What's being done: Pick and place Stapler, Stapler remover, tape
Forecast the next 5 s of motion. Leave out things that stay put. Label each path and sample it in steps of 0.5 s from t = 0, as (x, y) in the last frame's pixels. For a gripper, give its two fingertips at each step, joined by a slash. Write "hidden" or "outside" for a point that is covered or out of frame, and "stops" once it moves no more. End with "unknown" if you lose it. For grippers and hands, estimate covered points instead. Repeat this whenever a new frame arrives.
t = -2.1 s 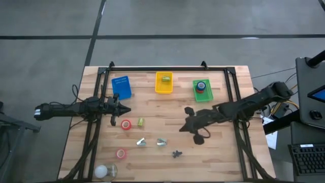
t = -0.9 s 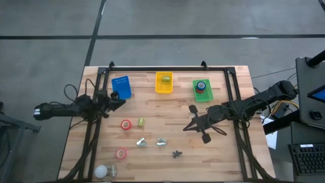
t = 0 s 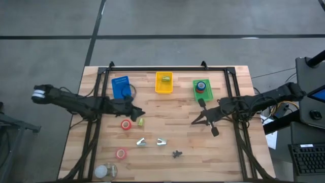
robot's left gripper: (142, 109)/(145, 112) (140, 115)/(145, 118) (141, 120)/(147, 123) (142, 120)/(147, 124) (143, 119)/(146, 121) (150, 109)/(153, 112) (159, 81)/(163, 83) (164, 83)/(168, 85) (167, 85)/(170, 87) (167, 84)/(171, 87) (164, 85)/(169, 90)

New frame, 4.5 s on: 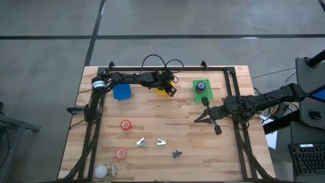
robot's left gripper: (167, 84)/(171, 87) (164, 85)/(169, 90) (163, 113)/(165, 120) (163, 127)/(163, 136) (162, 134)/(162, 141) (161, 134)/(161, 141) (162, 135)/(162, 139) (163, 136)/(163, 137) (162, 132)/(162, 133) (157, 117)/(157, 118) (160, 124)/(162, 130)

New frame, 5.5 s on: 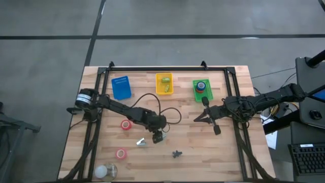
silver staple remover: (161, 136) (161, 136) (161, 136) (161, 136) (161, 136) (161, 136) (158, 131) hidden hidden hidden hidden
robot's left gripper: (161, 128)/(163, 135) (161, 130)/(162, 134) (161, 130)/(161, 133) (162, 131)/(162, 133) (161, 132)/(161, 134) (161, 134)/(161, 134) (158, 130)/(158, 130) (145, 107)/(146, 107) (130, 84)/(130, 84) (120, 85)/(120, 86) (123, 84)/(123, 84)

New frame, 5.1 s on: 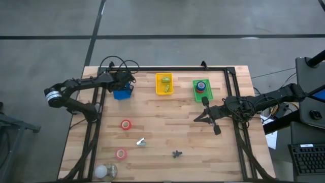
robot's left gripper: (121, 83)/(122, 84) (120, 84)/(121, 84) (120, 82)/(124, 84) (142, 88)/(146, 91) (162, 109)/(164, 113) (170, 129)/(172, 132) (177, 143)/(179, 146) (177, 148)/(178, 151) (176, 149)/(178, 152) (177, 150)/(179, 152) (178, 151)/(179, 152)

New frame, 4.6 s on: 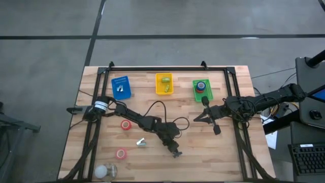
dark staple remover: (177, 154) (178, 154) (179, 152) (180, 148) hidden hidden hidden hidden hidden hidden hidden
robot's left gripper: (177, 150)/(178, 152) (178, 151)/(179, 152) (180, 150)/(180, 150) (176, 140)/(176, 140) (153, 111)/(153, 111) (131, 94)/(131, 94) (126, 88)/(127, 88) (126, 84)/(126, 84) (124, 84)/(125, 85) (131, 85)/(133, 86) (145, 108)/(146, 110)

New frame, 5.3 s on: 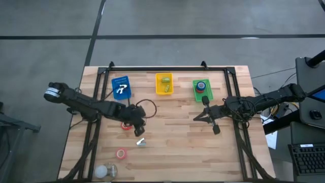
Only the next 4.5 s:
silver staple remover: (141, 142) (141, 142) (141, 142) (141, 142) (142, 141) (142, 140) (142, 133) (140, 119) hidden hidden
robot's left gripper: (145, 122)/(146, 124) (141, 131)/(142, 135) (142, 134)/(144, 141) (141, 135)/(143, 140) (142, 136)/(143, 139) (144, 135)/(144, 136) (146, 131)/(146, 131) (143, 114)/(143, 114) (128, 90)/(128, 91) (120, 89)/(120, 89)

